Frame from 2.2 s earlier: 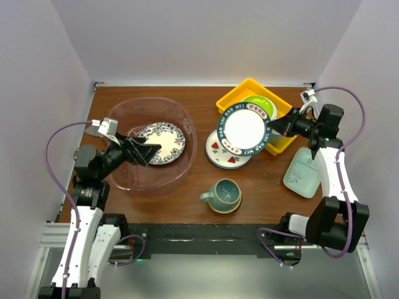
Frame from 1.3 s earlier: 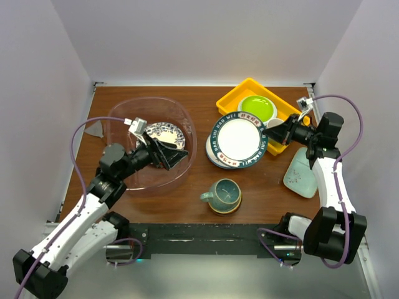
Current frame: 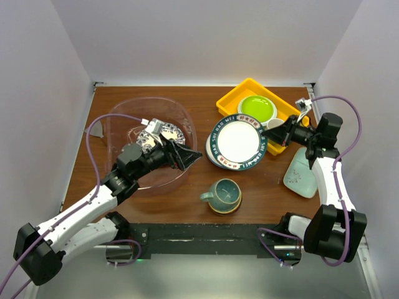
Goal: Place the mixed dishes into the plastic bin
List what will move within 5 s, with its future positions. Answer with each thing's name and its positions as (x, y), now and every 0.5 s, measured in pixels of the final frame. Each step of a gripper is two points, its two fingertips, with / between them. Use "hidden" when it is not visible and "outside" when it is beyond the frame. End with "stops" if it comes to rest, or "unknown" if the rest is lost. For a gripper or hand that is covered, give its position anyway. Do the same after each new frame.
white plate with green lettered rim: (238, 142) (238, 143) (238, 143) (239, 143) (216, 125) (194, 114) (176, 115) (162, 118) (152, 125) (153, 128) (155, 131)
robot's left gripper: (190, 147)/(202, 153) (193, 146)/(206, 152) (204, 138)/(217, 143) (218, 136)/(218, 136) (201, 129)/(201, 129) (165, 115)/(165, 115) (148, 120)/(149, 120) (133, 117)/(133, 117) (131, 133)/(131, 133) (132, 136)/(132, 136) (133, 137)/(134, 137)
robot's right gripper: (262, 132)/(262, 132) (262, 132)/(262, 132) (261, 133)/(262, 133) (262, 132)/(262, 132) (259, 136)/(262, 132) (257, 139)/(263, 131) stops

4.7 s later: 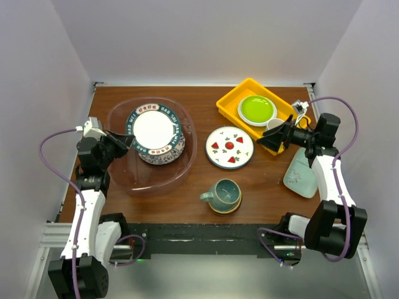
white plate with green lettered rim: (153, 130) (155, 132) (157, 136) (159, 140) (160, 142) stops
robot's left gripper: (132, 136)/(132, 136) (134, 138)/(134, 138) (136, 142)/(137, 141) (140, 142)/(140, 142) (138, 146)/(140, 144) (131, 146)/(140, 138) (123, 138)/(138, 128) (123, 132)/(143, 129) (127, 138)/(147, 139) stops
robot's right gripper: (257, 140)/(263, 133) (257, 140)/(263, 133) (257, 140)/(263, 133) (257, 140)/(263, 133) (257, 140)/(263, 133) (257, 140)/(263, 133) (257, 140)/(263, 133) (258, 140)/(265, 132) (258, 145)/(266, 134) (258, 148)/(266, 136) (258, 150)/(267, 137)

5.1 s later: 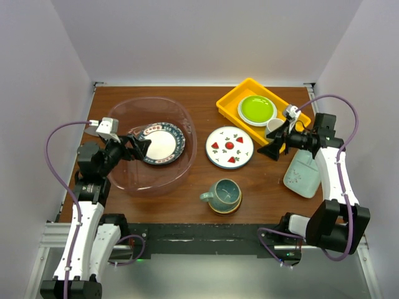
robot's right gripper: (257, 150)/(266, 136) (251, 155)/(260, 139) (252, 158)/(262, 141) (250, 161)/(260, 145) (249, 155)/(262, 143) (246, 151)/(261, 145) (244, 147)/(259, 143) (242, 147)/(256, 144) (242, 148)/(254, 147) (244, 149)/(254, 148) (246, 152)/(254, 151)

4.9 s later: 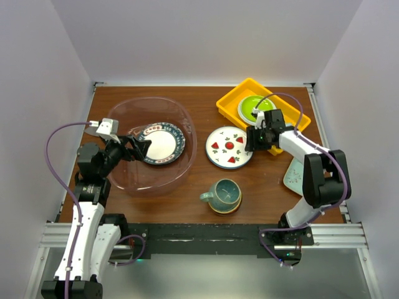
robot's left gripper: (130, 136)/(150, 140) (130, 136)/(150, 140) (130, 136)/(149, 140) (133, 135)/(152, 140) (144, 138)/(159, 146) (155, 141)/(168, 149) (167, 139)/(180, 148) (203, 116)/(216, 129) (216, 118)/(225, 131) (226, 126)/(230, 139) (228, 135)/(229, 136)
robot's right gripper: (246, 150)/(255, 148) (251, 149)/(251, 149) (252, 142)/(252, 142) (252, 138)/(252, 138) (254, 135)/(254, 135) (255, 136)/(255, 136) (251, 139)/(252, 139) (250, 139)/(250, 139) (249, 134)/(249, 134) stops

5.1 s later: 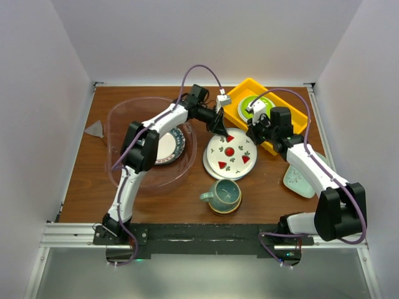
white watermelon-pattern plate: (231, 153) (230, 143) (222, 117) (209, 106) (189, 101) (168, 109) (162, 116) (159, 122) (159, 128) (160, 134) (161, 140)
robot's left gripper: (228, 135)/(229, 136) (225, 128)/(225, 128) (209, 99)/(210, 100) (191, 93)/(192, 93) (167, 89)/(168, 90) (143, 103)/(143, 104) (136, 114)/(137, 114) (134, 122)/(135, 122) (135, 128)/(136, 128) (137, 134)/(138, 134) (139, 139)/(139, 139)
robot's right gripper: (247, 133)/(247, 133) (244, 135)/(251, 129) (252, 135)/(266, 121) (254, 138)/(268, 125) stops

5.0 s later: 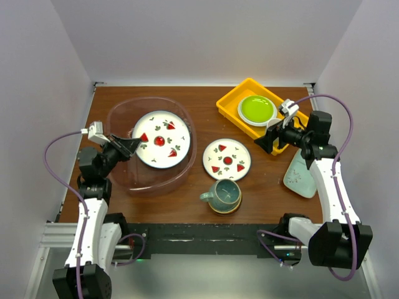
robot's left gripper: (139, 139)/(139, 139) (139, 141)/(140, 141) (133, 133)/(134, 132) (137, 138)/(138, 137) (136, 138)/(137, 137) (132, 141)/(140, 135) (125, 138)/(140, 128) (122, 131)/(139, 122) (125, 129)/(143, 124) (133, 132)/(151, 134) (138, 134)/(155, 137)
robot's right gripper: (255, 140)/(269, 128) (255, 140)/(269, 128) (255, 141)/(269, 129) (255, 141)/(269, 129) (255, 142)/(269, 129) (255, 142)/(269, 129) (255, 142)/(269, 129) (255, 142)/(269, 129) (255, 142)/(269, 129) (253, 145)/(266, 130) (252, 150)/(262, 133)

